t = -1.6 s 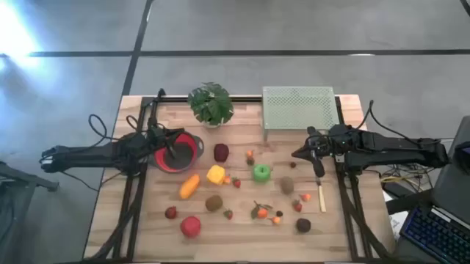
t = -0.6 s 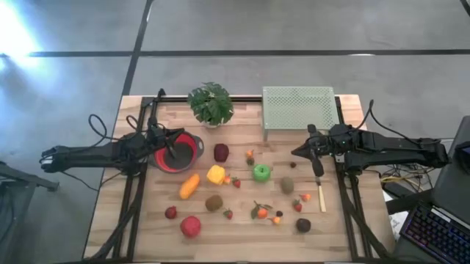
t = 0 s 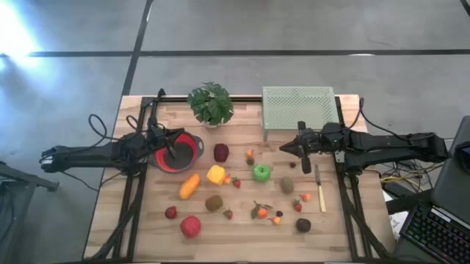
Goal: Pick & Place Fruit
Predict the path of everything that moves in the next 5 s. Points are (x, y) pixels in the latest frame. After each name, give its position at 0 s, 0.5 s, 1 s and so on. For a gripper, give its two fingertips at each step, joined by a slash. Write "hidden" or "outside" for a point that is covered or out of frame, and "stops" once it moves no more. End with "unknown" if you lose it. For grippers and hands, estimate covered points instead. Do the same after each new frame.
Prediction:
robot's left gripper: (186, 131)/(187, 132) (186, 131)/(187, 132) (186, 131)/(187, 131) (185, 130)/(186, 131) (160, 122)/(167, 128) (161, 131)/(169, 137) (161, 128)/(168, 135) (166, 128)/(172, 135) (170, 131)/(176, 137) (173, 133)/(175, 136) (172, 135)/(173, 136)
robot's right gripper: (278, 149)/(278, 149) (270, 151)/(270, 151) (269, 144)/(269, 144) (269, 142)/(269, 142) (271, 140)/(271, 140) (272, 143)/(272, 143) stops

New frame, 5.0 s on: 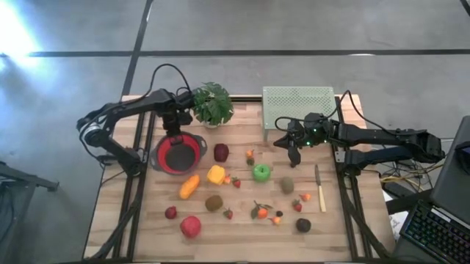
red and gray colander: (178, 153) (191, 144) (203, 135) (222, 121) (251, 100) (266, 92) (263, 97) (255, 105) (246, 114) (243, 118) (242, 119)
robot's left gripper: (172, 135)/(173, 136) (174, 128)/(174, 128) (178, 121)/(178, 122) (208, 106)/(208, 106) (237, 89)/(237, 90) (249, 82)/(249, 82) (247, 83)/(248, 84) (230, 100)/(230, 101) (226, 105)/(227, 105) (224, 107)/(225, 107) (225, 109)/(225, 109)
robot's right gripper: (273, 145)/(273, 145) (274, 144)/(274, 144) (278, 140)/(278, 140) (295, 121)/(295, 121) (304, 110)/(304, 110) (306, 105)/(306, 105) (306, 105)/(306, 105) (290, 124)/(290, 124) (273, 138)/(272, 128) (262, 143)/(258, 130) (258, 146)/(254, 136)

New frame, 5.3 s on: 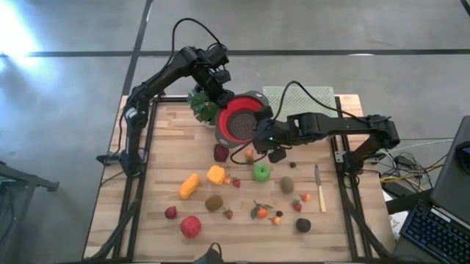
red and gray colander: (242, 120) (245, 120) (276, 98) (303, 87) (318, 92) (320, 95) stops
robot's left gripper: (224, 109)/(225, 109) (227, 107)/(228, 108) (222, 98)/(228, 103) (228, 89)/(233, 96) (238, 87)/(242, 95) (246, 84)/(249, 93) (245, 85)/(249, 93) (240, 83)/(244, 93) (234, 101)/(239, 113) (216, 118)/(221, 131) (207, 122)/(210, 135)
robot's right gripper: (258, 137)/(256, 131) (259, 136)/(259, 135) (278, 125)/(278, 125) (304, 107)/(304, 106) (313, 111)/(313, 111) (315, 113)/(315, 113) (312, 116)/(314, 112) (307, 118)/(310, 111) (295, 137)/(296, 132) (290, 153)/(290, 150) (294, 167)/(295, 164)

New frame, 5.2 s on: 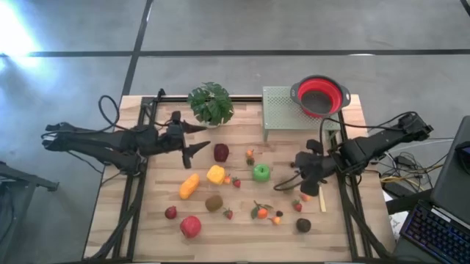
robot's right gripper: (296, 172)/(297, 168) (301, 177)/(302, 173) (307, 174)/(310, 169) (303, 174)/(305, 170) (301, 173)/(304, 168) (299, 174)/(302, 169) (299, 173)/(299, 172) (299, 173)/(299, 173) (296, 169)/(296, 169) (306, 137)/(306, 137) (321, 104)/(321, 104)

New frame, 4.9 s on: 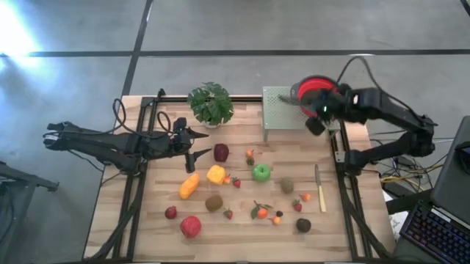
robot's right gripper: (318, 108)/(318, 108) (326, 99)/(326, 99) (322, 100)/(322, 100) (323, 101)/(323, 101) (324, 100)/(324, 99) (323, 101)/(327, 96) (327, 88)/(333, 83) (324, 88)/(328, 85) (312, 98)/(313, 96) (302, 123)/(302, 121) (298, 138)/(298, 138)

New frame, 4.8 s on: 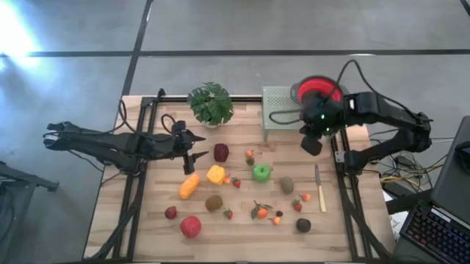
robot's left gripper: (205, 140)/(208, 152) (201, 145)/(204, 156) (198, 167)/(198, 178) (189, 183)/(189, 190) (186, 190)/(186, 197) (186, 190)/(187, 196) (192, 174)/(194, 180) (202, 159)/(204, 166) (205, 155)/(208, 162) stops
robot's right gripper: (300, 133)/(301, 133) (292, 150)/(292, 150) (293, 155)/(293, 155) (292, 153)/(292, 153) (292, 152)/(292, 152) (290, 152)/(290, 152) (292, 167)/(292, 167) (307, 190)/(309, 186) (307, 199)/(310, 191) (308, 201)/(310, 193) (306, 203)/(309, 193)

